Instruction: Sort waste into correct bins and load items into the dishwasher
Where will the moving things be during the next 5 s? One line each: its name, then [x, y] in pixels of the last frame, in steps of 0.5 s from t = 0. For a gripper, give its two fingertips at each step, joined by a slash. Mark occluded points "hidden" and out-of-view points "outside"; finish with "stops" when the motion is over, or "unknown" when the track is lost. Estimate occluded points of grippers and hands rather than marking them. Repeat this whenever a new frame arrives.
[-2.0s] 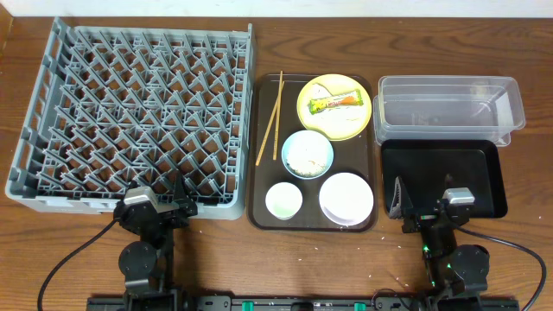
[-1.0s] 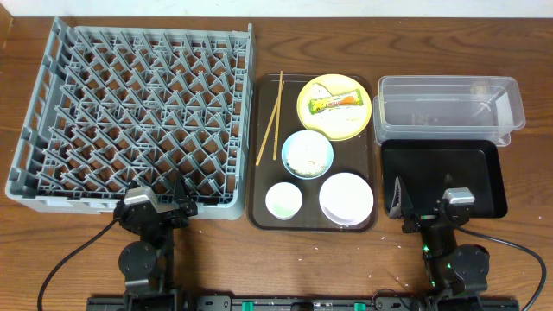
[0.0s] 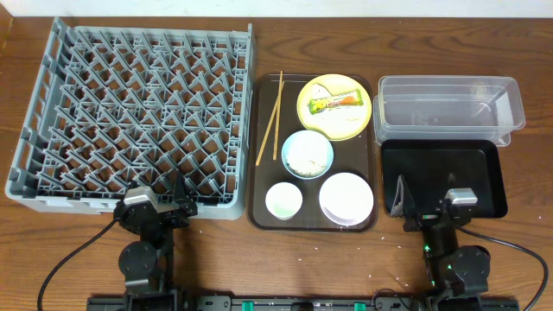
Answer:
green and orange snack wrapper: [335, 102] [335, 102] [335, 102] [334, 104] [331, 106] [346, 106] [388, 102] [421, 101] [428, 110] stops
crumpled white napkin: [334, 105] [334, 105] [334, 105] [333, 108] [332, 111] [348, 111] [392, 105] [421, 106] [417, 110] stops
robot's right gripper: [402, 176]/[448, 175] [413, 153]/[469, 142] [359, 56]/[403, 42] [302, 69]/[339, 64] [318, 96]/[347, 112] [333, 112]/[333, 112] [389, 63]/[389, 63] [424, 101]/[432, 112] [403, 52]/[447, 70] [275, 124]/[306, 116] [272, 157]/[284, 154]

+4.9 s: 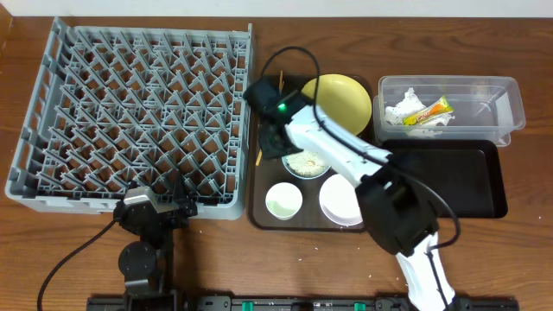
light blue bowl: [308, 154] [302, 149] [328, 119] [401, 148] [426, 164] [448, 167] [466, 162] [464, 166] [468, 162] [471, 162] [473, 154]
rice and food scraps: [307, 157] [302, 152] [327, 124] [401, 153] [428, 177] hidden [461, 200] [461, 199] stops
robot's right gripper: [274, 151]/[287, 148] [281, 157]/[281, 157] [305, 123]/[305, 123] [379, 147]/[379, 147] [406, 163]/[406, 163] [446, 163]/[446, 163] [464, 156]/[464, 156] [467, 154]/[467, 154] [471, 150]/[471, 150] [474, 148]/[474, 148] [474, 141]/[474, 141]

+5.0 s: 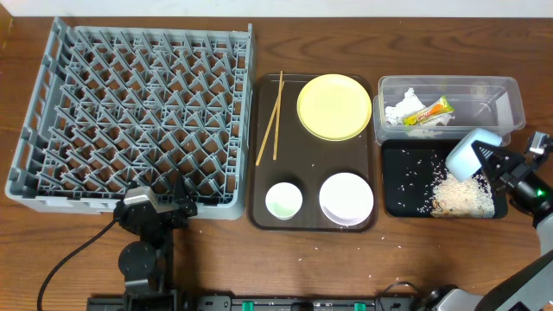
light blue bowl: [473, 154] [417, 90] [345, 87] [311, 124] [305, 141] [303, 151] stops
white cup: [283, 200] [283, 200] [283, 200] [283, 200] [283, 200] [283, 200] [285, 201] [287, 202] [291, 198] [317, 142] [319, 122]
robot's left gripper: [140, 190]/[176, 176] [140, 190]/[176, 176] [140, 190]/[176, 176] [140, 190]/[176, 176] [140, 190]/[176, 176] [140, 190]/[176, 176] [140, 190]/[176, 176] [140, 190]/[176, 176] [140, 190]/[176, 176] [141, 190]/[176, 176] [169, 186]/[181, 167]
robot's right gripper: [474, 141]/[474, 141] [407, 84]/[407, 84] [319, 96]/[319, 96] [281, 131]/[281, 131] [281, 162]/[284, 161] [278, 162]/[296, 155] [285, 171]/[308, 161] [292, 204]/[307, 198] [301, 205]/[301, 205] [330, 130]/[330, 130] [322, 121]/[322, 121]

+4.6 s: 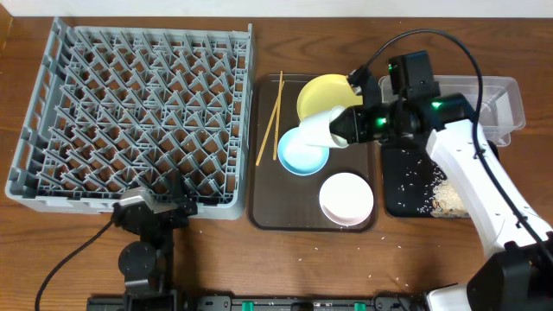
white cup: [323, 129] [318, 120] [313, 112] [291, 122] [264, 136] [245, 148] [244, 144] [210, 112] [201, 120] [195, 131] [202, 155]
robot's left gripper: [142, 190]/[175, 175] [174, 181]/[185, 161] [225, 138]/[216, 104] [248, 151]/[240, 117] [250, 158]/[244, 128] [250, 154]/[247, 138] [248, 150]/[245, 134] [216, 118]/[210, 103] [185, 98]/[183, 75] [182, 171]/[203, 150] [191, 201]/[217, 188]
robot's right gripper: [330, 127]/[330, 127] [321, 119]/[321, 119] [318, 109]/[318, 109] [284, 106]/[284, 106] [236, 139]/[236, 139] [236, 145]/[236, 145] [247, 133]/[254, 124] [309, 96]/[323, 97] [324, 97]/[353, 92] [328, 101]/[360, 95] [327, 102]/[359, 96]

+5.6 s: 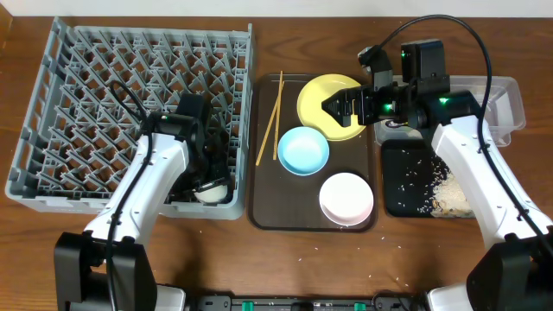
light blue bowl: [303, 151] [303, 151] [303, 151] [303, 151] [302, 150] [301, 149] [301, 150] [305, 157] [309, 163] stops
robot's left gripper: [191, 202]/[219, 188] [191, 195]/[226, 177] [192, 159]/[228, 140] [192, 150]/[228, 131] [194, 146]/[229, 127] [194, 146]/[229, 126] [195, 146]/[230, 126] [200, 145]/[235, 125] [231, 153]/[266, 138] [262, 152]/[298, 142] [268, 170]/[299, 160]
robot's right gripper: [323, 105]/[355, 98] [307, 114]/[340, 107] [310, 120]/[334, 118] [321, 149]/[329, 149] [324, 150]/[325, 150] [324, 152]/[324, 152] [318, 151]/[318, 151] [311, 151]/[311, 151] [329, 165]/[329, 165] [333, 167]/[333, 167] [329, 158]/[334, 158]

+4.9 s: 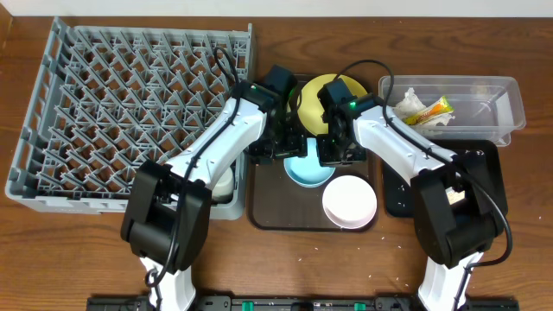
light blue bowl: [309, 162] [309, 162] [274, 126] [230, 81] [189, 48] [192, 45] [205, 53] [218, 74] [220, 79] stops
robot's left gripper: [268, 168]/[299, 158] [268, 174]/[298, 164] [283, 175]/[284, 174] [234, 116]/[236, 115] [173, 57]/[175, 56] [179, 55]/[181, 55] [192, 59]/[193, 58] [213, 68]/[227, 68] [226, 76]/[252, 78] [284, 169]/[311, 168] [311, 200]/[333, 199]
robot's right gripper: [331, 163]/[331, 163] [355, 112]/[370, 114] [372, 108]/[384, 110] [370, 106]/[385, 108] [350, 115]/[391, 120] [356, 115]/[398, 120] [356, 114]/[399, 120] [356, 114]/[399, 120] [357, 113]/[400, 119] [483, 81]/[536, 110] [489, 85]/[535, 119]

